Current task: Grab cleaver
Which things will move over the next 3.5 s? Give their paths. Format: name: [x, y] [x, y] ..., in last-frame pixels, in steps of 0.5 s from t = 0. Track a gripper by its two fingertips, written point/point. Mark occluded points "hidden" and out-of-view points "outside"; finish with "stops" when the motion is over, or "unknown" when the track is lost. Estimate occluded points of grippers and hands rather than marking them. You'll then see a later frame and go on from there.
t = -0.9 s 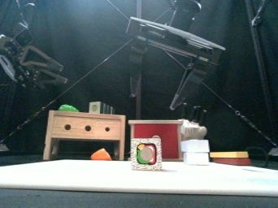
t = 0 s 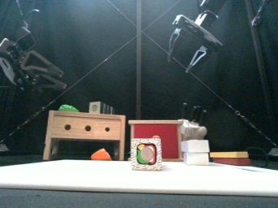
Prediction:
toy cleaver with black handle: [182, 126] [182, 126] [182, 126] [182, 126] [181, 127] [183, 125] [185, 114] [188, 95]
robot's right gripper: [171, 60]/[187, 70] [170, 89]/[188, 92] [172, 106]/[188, 108] [169, 102]/[184, 104] [174, 106]/[182, 107] [178, 102]/[186, 102] [181, 86]/[188, 88] [194, 64]/[200, 68]

